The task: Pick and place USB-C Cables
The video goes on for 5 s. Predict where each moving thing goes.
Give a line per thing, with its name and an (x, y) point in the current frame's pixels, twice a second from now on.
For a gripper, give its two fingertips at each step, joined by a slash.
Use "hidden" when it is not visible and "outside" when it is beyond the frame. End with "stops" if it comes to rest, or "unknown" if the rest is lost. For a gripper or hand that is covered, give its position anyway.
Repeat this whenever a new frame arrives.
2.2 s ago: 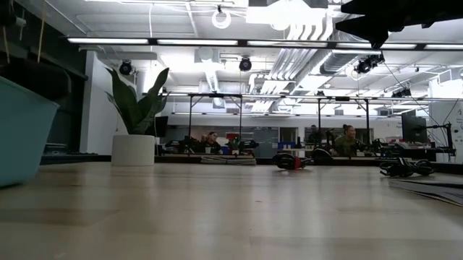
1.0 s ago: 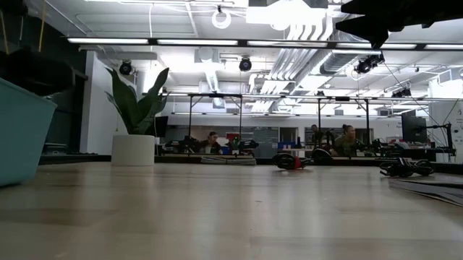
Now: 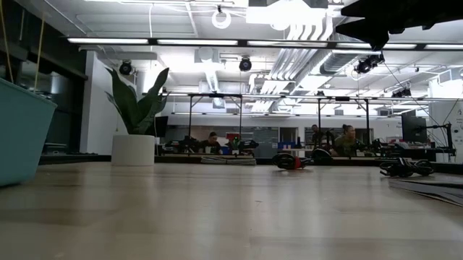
robot's right gripper: (340, 16)/(336, 32) (336, 23)/(332, 37) (336, 15)/(332, 30) (336, 16)/(332, 31) (342, 76)/(339, 83) (378, 125)/(376, 132) (398, 136)/(411, 148) (385, 100)/(396, 108) (397, 98)/(409, 97) (418, 117)/(409, 118) (425, 144)/(410, 143)

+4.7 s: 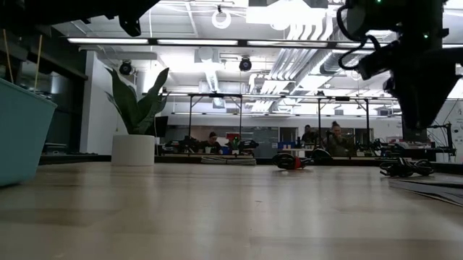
black coiled USB-C cable: (407, 168) (407, 168) (407, 168) (407, 168) (407, 168) (410, 169) (415, 168) (407, 156) (352, 100) (299, 44) (296, 34)
robot's right gripper: (425, 126)/(412, 127) (419, 144)/(405, 143) (410, 158)/(400, 157) (416, 178)/(406, 173) (413, 178)/(404, 173) (411, 178)/(406, 174) (409, 177)/(408, 176) (411, 173)/(410, 172) (339, 110)/(339, 111) (290, 28)/(290, 29) (289, 30)/(289, 31)

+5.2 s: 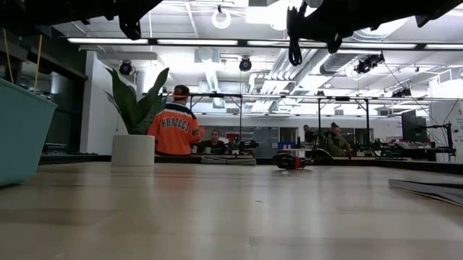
black coiled USB-C cable: (296, 33) (296, 37) (296, 39) (289, 39) (275, 35) (261, 30) (246, 25) (241, 14) (239, 6) stops
robot's left gripper: outside outside outside outside outside (231, 7)/outside outside (233, 4)/outside (239, 1)/outside (261, 1)/outside (260, 3)/outside
robot's right gripper: (289, 32)/(289, 33) (290, 36)/(290, 37) (291, 39)/(291, 40) (286, 43)/(286, 43) (257, 20)/(257, 22) (240, 20)/(239, 21) (239, 19)/(239, 20) outside outside stops

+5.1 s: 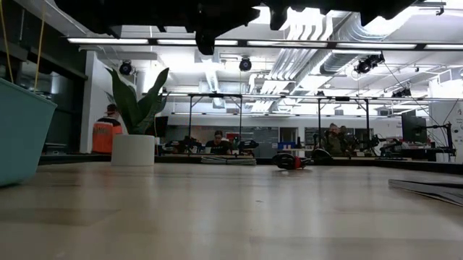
black coiled USB-C cable: (239, 6) (240, 6) (243, 6) (242, 6) (212, 5) (175, 4) (162, 5) (162, 5) (161, 4) hidden hidden
robot's left gripper: (261, 0)/outside outside outside (260, 1)/(261, 0) (223, 7)/(223, 7) outside outside outside outside outside outside
robot's right gripper: outside outside outside/(237, 2) outside/(237, 10) outside outside/(292, 12) outside outside outside outside outside

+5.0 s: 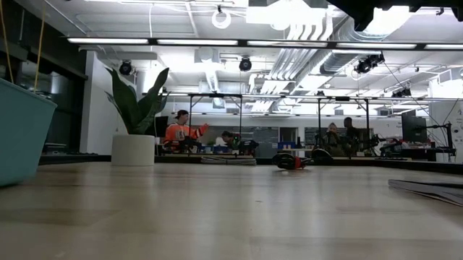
robot's left gripper: outside outside outside outside outside outside outside outside outside (5, 62)/outside outside

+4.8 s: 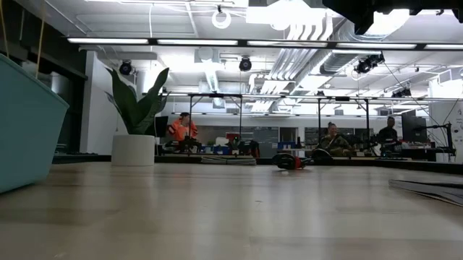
robot's right gripper: outside/(322, 3) outside/(322, 3) outside/(322, 4) outside/(322, 4) outside/(322, 4) (304, 37)/(312, 50) (292, 107)/(306, 107) (293, 153)/(309, 151) (289, 144)/(303, 139) (307, 140)/(303, 132) (298, 160)/(290, 150)

